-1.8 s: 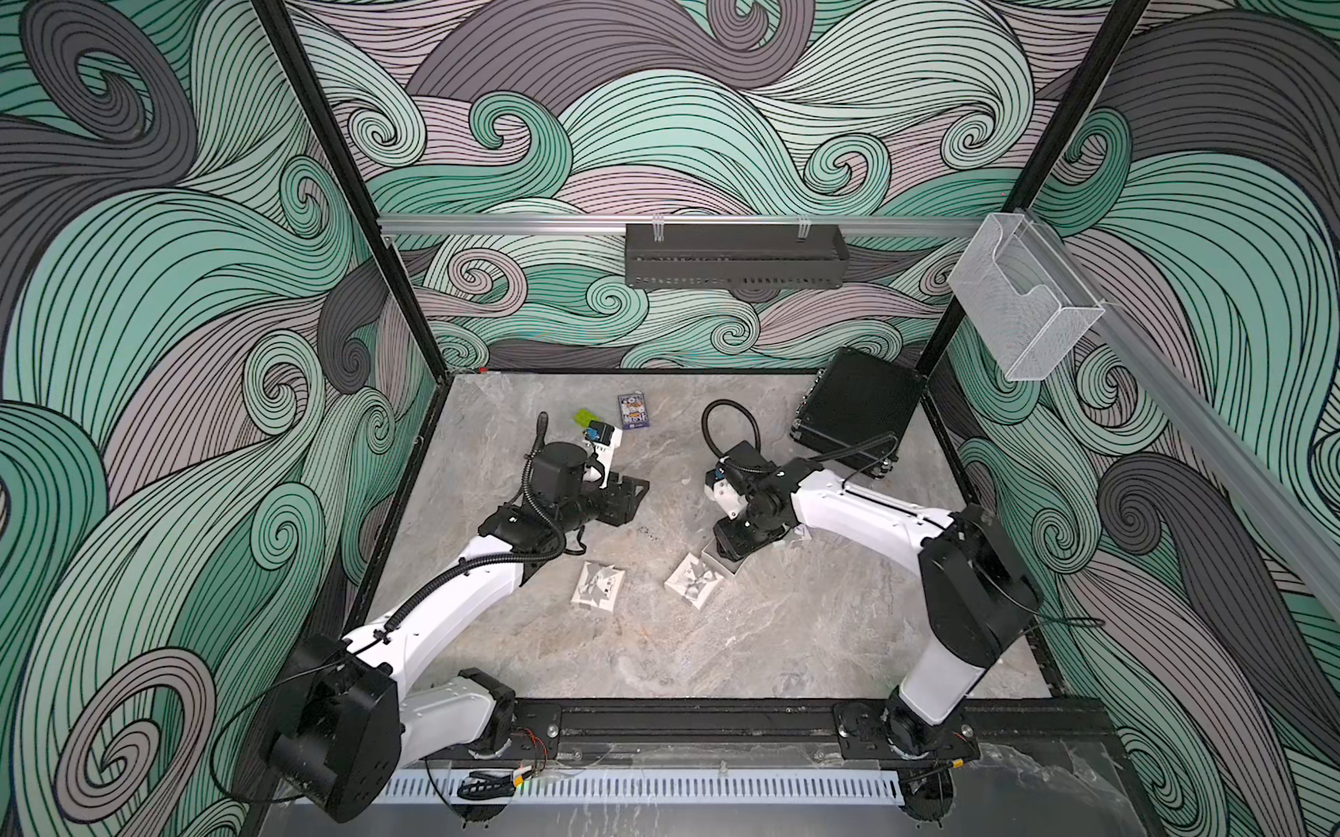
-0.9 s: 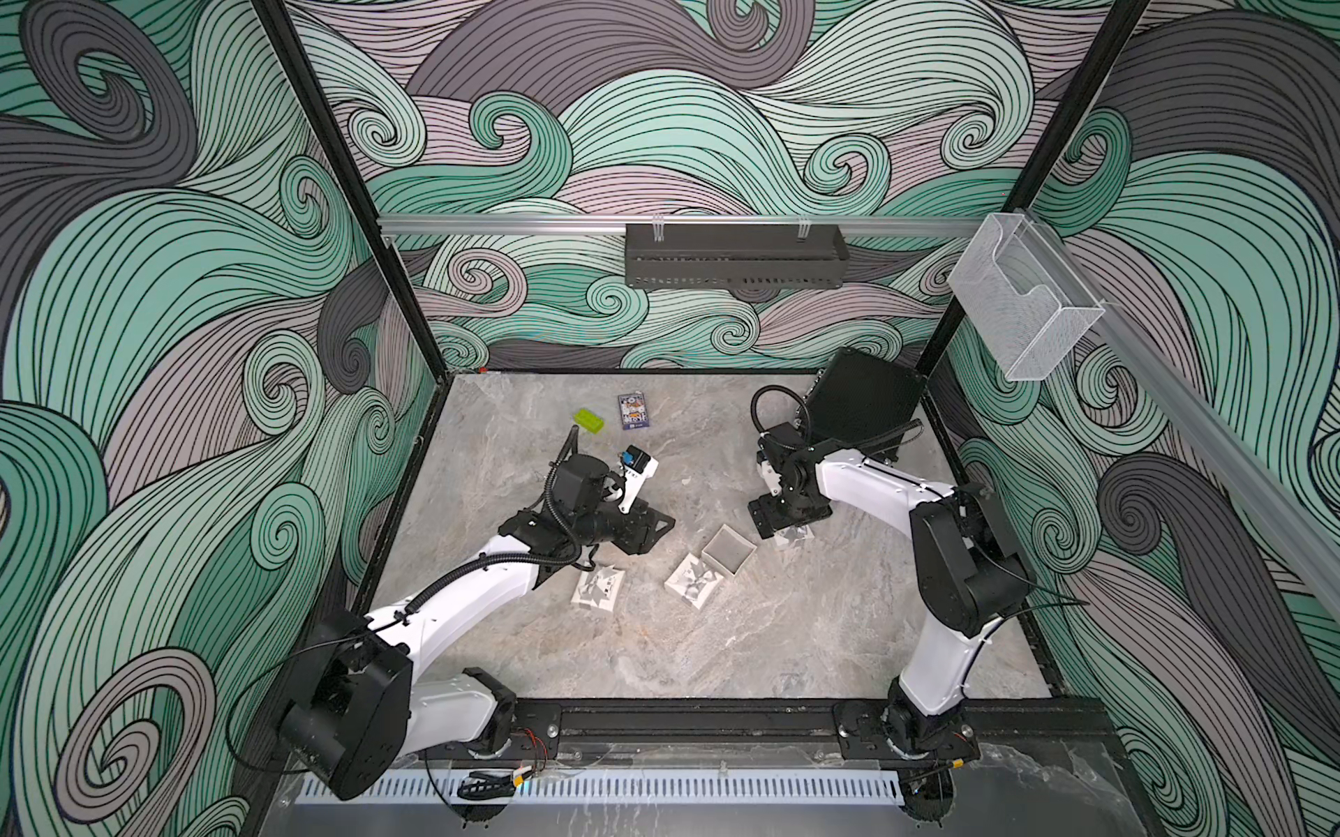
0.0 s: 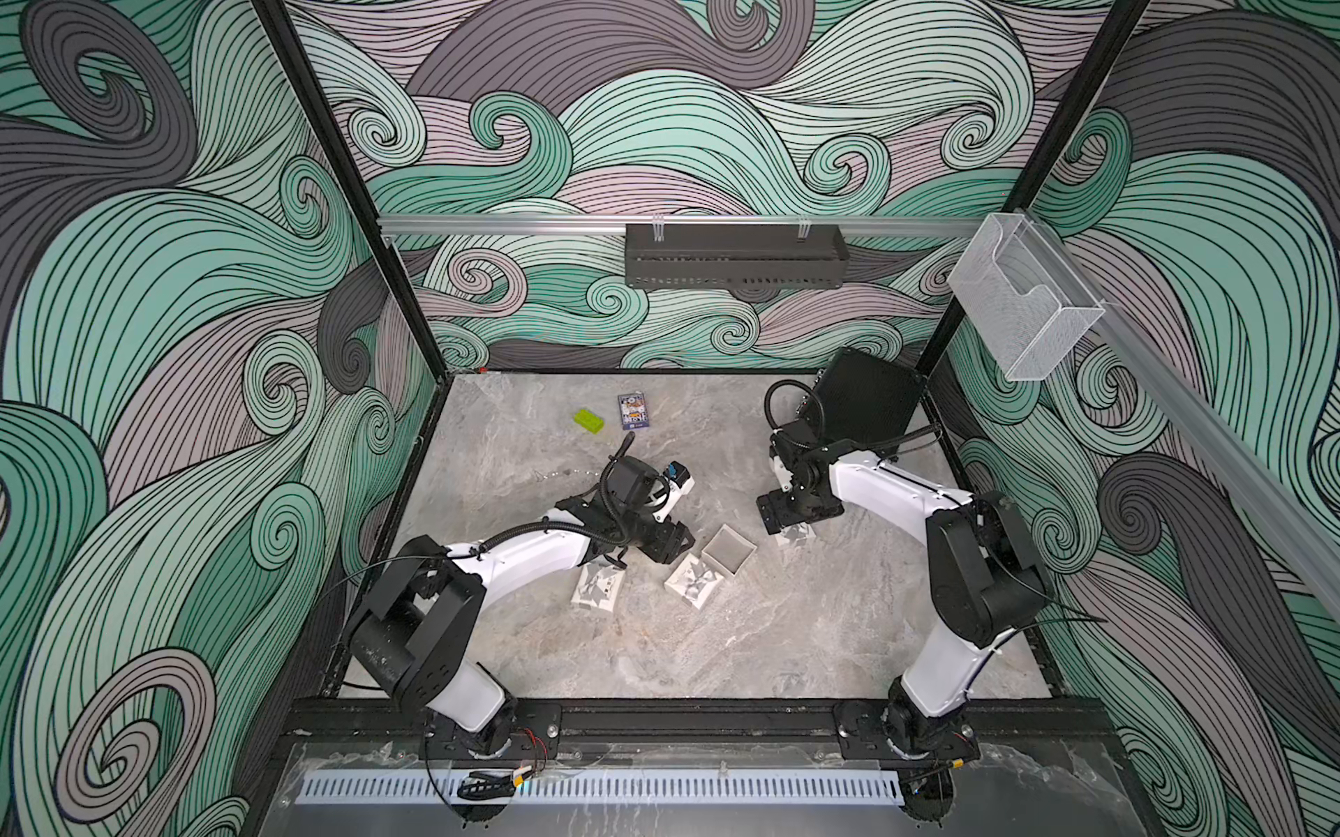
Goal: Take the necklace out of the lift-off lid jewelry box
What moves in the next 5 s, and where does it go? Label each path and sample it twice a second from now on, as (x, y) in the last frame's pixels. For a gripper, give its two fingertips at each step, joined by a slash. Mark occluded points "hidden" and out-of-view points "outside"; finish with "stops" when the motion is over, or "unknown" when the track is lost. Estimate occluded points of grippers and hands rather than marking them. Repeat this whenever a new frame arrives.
white box lid with silver bow: (789, 531) (789, 531) (790, 530) (791, 528) (790, 529) (777, 525) (753, 519) (739, 522) (734, 532) stops
robot's left gripper: (670, 527)/(692, 543) (688, 536)/(708, 552) (707, 538)/(720, 548) (714, 535)/(716, 537) (723, 515)/(726, 518) (702, 506)/(718, 524) (662, 517)/(682, 533) (663, 524)/(683, 541) (671, 531)/(689, 545) (678, 531)/(694, 542) (683, 532)/(698, 542)
robot's right gripper: (769, 524)/(814, 512) (770, 532)/(809, 524) (772, 531)/(808, 525) (777, 522)/(813, 517) (773, 528)/(809, 524) (766, 528)/(801, 524) (740, 522)/(770, 512) (733, 529)/(760, 518) (724, 543)/(751, 527) (719, 533)/(747, 519) (716, 530)/(744, 517)

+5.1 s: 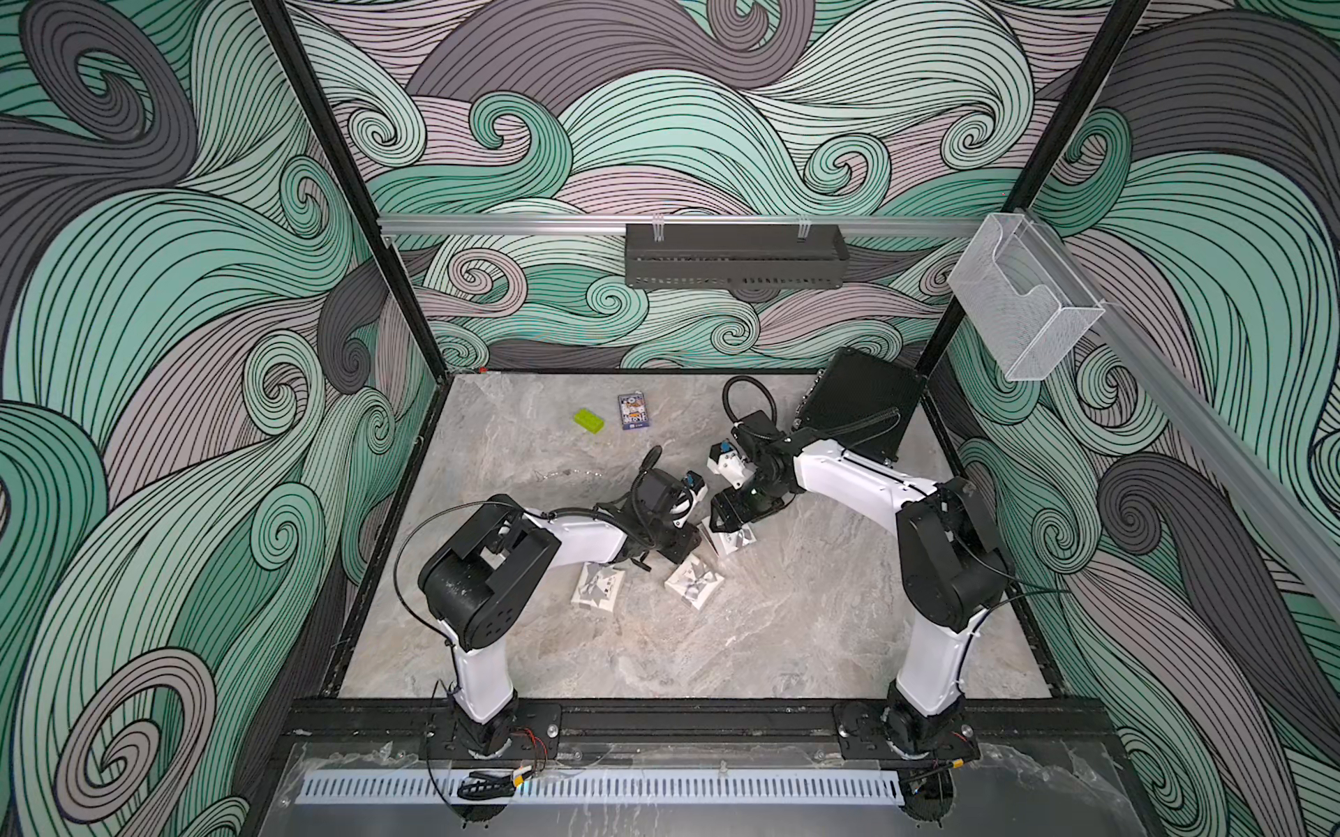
white box lid with silver bow: (731, 538) (727, 529) (729, 534) (731, 538) (731, 538) (731, 538) (731, 537) (733, 525) (733, 500) (733, 511) (729, 516)
robot's right gripper: (714, 528)/(742, 517) (702, 521)/(734, 511) (711, 515)/(744, 509) (729, 524)/(764, 516) (730, 546)/(766, 532) (720, 548)/(754, 530) (721, 546)/(752, 528) (727, 535)/(755, 521) (725, 503)/(753, 498) (724, 515)/(752, 513) (719, 514)/(746, 513)

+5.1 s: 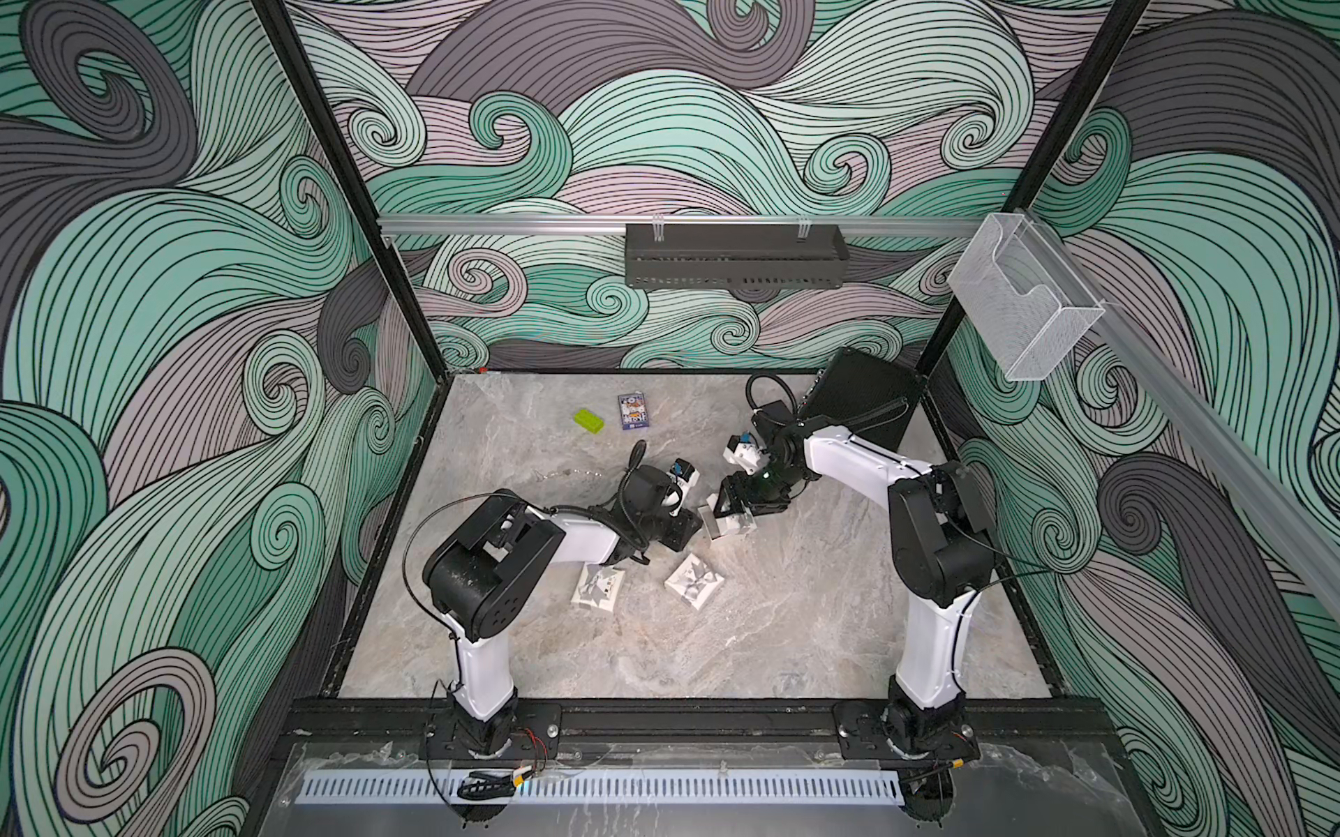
white jewelry box base with grey interior: (724, 523) (723, 522) (721, 520) (720, 519) (719, 519) (718, 519) (722, 517) hidden (777, 483) stops
white box lid with silver bow: (729, 517) (726, 516) (723, 515) (720, 515) (719, 516) (718, 517) (722, 515) hidden (777, 481) stops
robot's left gripper: (686, 516)/(700, 524) (686, 516)/(700, 524) (679, 515)/(693, 522) (657, 487)/(672, 493) (636, 477)/(654, 483) (621, 485)/(641, 491) (612, 481)/(633, 488) (609, 485)/(629, 492) (610, 489)/(631, 496) (598, 487)/(634, 498) (564, 504)/(616, 515)
robot's right gripper: (718, 515)/(745, 514) (705, 513)/(738, 512) (710, 509)/(741, 508) (717, 513)/(746, 509) (719, 516)/(748, 510) (718, 519)/(757, 508) (700, 526)/(739, 507) (714, 525)/(746, 510) (757, 493)/(798, 482) (718, 538)/(757, 511) (693, 616)/(724, 574)

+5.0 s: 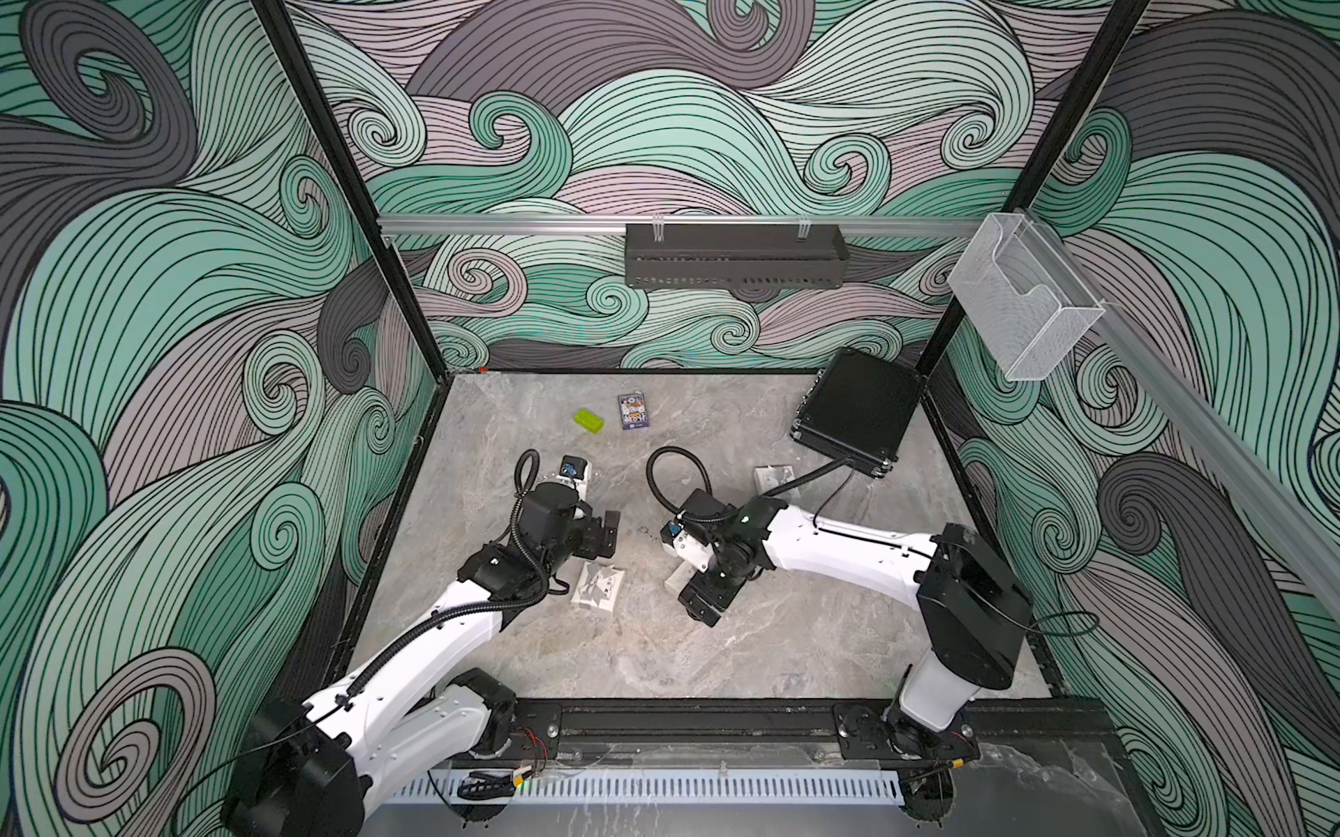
white box lid with silver bow: (695, 580) hidden hidden (719, 533) (734, 470) (723, 473) (716, 477) (728, 496) (747, 527) (767, 559) (770, 565)
white jewelry box base: (695, 584) hidden hidden (714, 535) (728, 470) (717, 473) (710, 477) (709, 482) (707, 489) (706, 497) (708, 508)
robot's left gripper: (564, 504)/(616, 515) (562, 501)/(615, 511) (565, 501)/(616, 511) (616, 501)/(658, 517) (670, 470)/(688, 489) (693, 469)/(704, 484) (700, 473)/(707, 485) (686, 476)/(698, 489) (683, 484)/(698, 496) (690, 490)/(702, 503) (698, 500)/(702, 521)
robot's right gripper: (693, 616)/(724, 574) (682, 607)/(713, 568) (680, 596)/(707, 568) (720, 533)/(746, 525) (737, 466)/(742, 464) (722, 483)/(720, 474) (719, 479)/(714, 470) (749, 461)/(753, 455) (755, 553)/(783, 555) (751, 545)/(781, 543) (738, 486)/(740, 483)

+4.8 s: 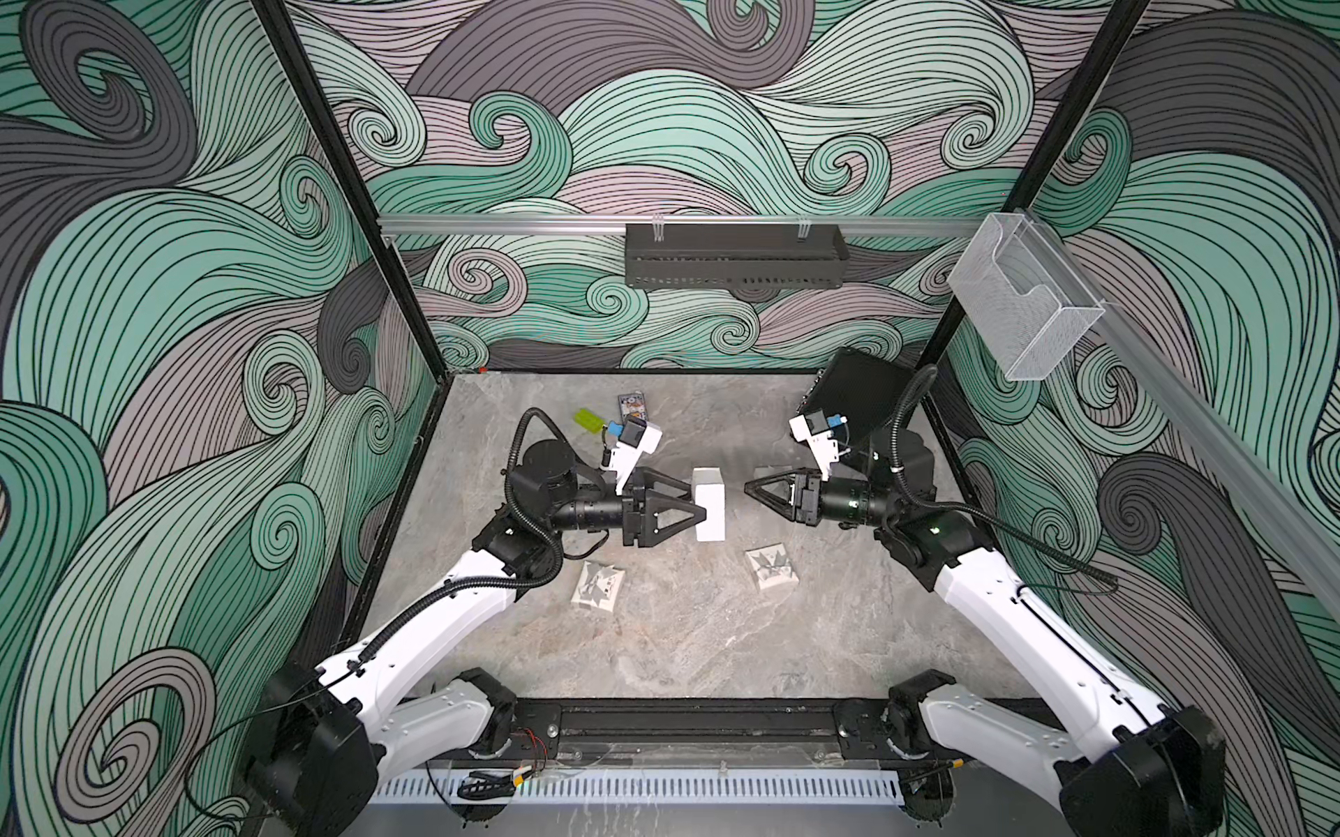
white jewelry box base: (708, 504) (708, 515) (708, 515) (714, 524) (729, 548) (731, 584) (731, 586) (732, 586) (726, 582) (716, 585) (714, 585)
grey foam insert pad: hidden hidden hidden hidden (733, 548) (731, 584) (731, 584) (732, 584) (726, 580) (716, 581) (718, 562)
thin silver necklace: hidden hidden hidden hidden (733, 548) (731, 584) (731, 584) hidden hidden hidden (720, 557)
robot's left gripper: (697, 494)/(703, 513) (699, 503)/(702, 525) (698, 503)/(701, 526) (696, 498)/(702, 529) (629, 484)/(665, 501) (622, 535)/(655, 547) (632, 550)/(660, 561) (650, 557)/(678, 571) (656, 560)/(683, 574) (670, 557)/(695, 571) (664, 545)/(690, 559)
robot's right gripper: (746, 488)/(751, 486) (729, 493)/(729, 489) (714, 502)/(714, 499) (712, 505)/(712, 505) (747, 542)/(749, 542) (741, 577)/(756, 572) (727, 575)/(745, 567) (724, 588)/(742, 579) (721, 582)/(723, 581) (708, 580)/(709, 579) (716, 554)/(717, 554)

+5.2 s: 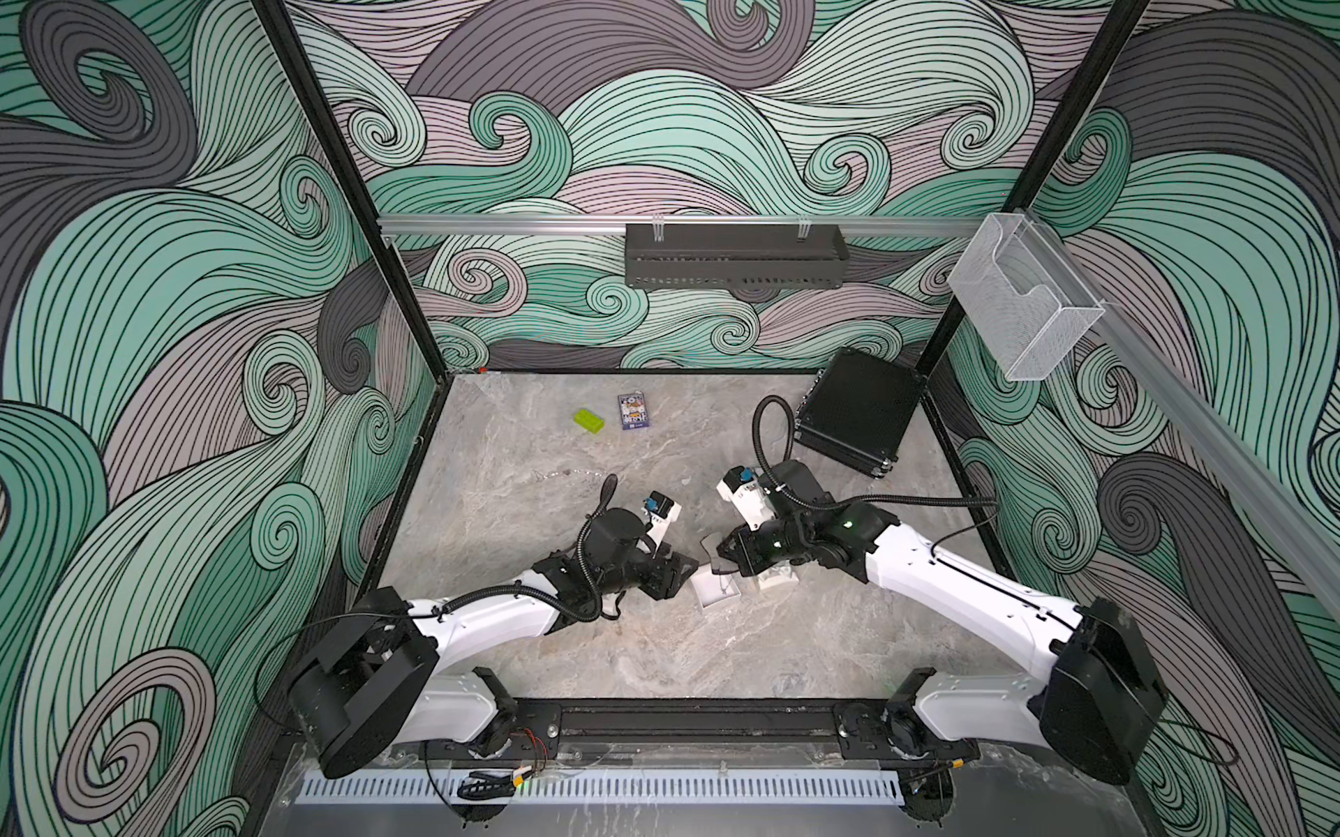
grey foam insert pad: (720, 552) (723, 521) (724, 521) (729, 515) (731, 496) (726, 491) (733, 475) (751, 457) (756, 525) (748, 560) (741, 571)
thin silver necklace: (720, 557) (723, 530) (724, 531) (731, 534) (732, 529) (725, 529) (719, 536) (706, 542) hidden hidden hidden
robot's left gripper: (671, 550)/(697, 566) (697, 554)/(715, 579) (722, 539)/(734, 562) (734, 553)/(735, 555) (735, 555)/(736, 556) (723, 539)/(724, 541) (728, 552)/(729, 553) (703, 537)/(705, 538) (648, 479)/(650, 480) (585, 480)/(587, 479) (566, 493)/(568, 492)
robot's right gripper: (720, 551)/(721, 551) (723, 517)/(724, 517) (724, 519)/(725, 518) (729, 511)/(730, 511) (735, 486)/(736, 486) (727, 489)/(728, 489) (721, 479)/(722, 479) (754, 453)/(755, 453) (758, 521)/(759, 521) (747, 559)/(748, 559) (741, 569)/(742, 569)

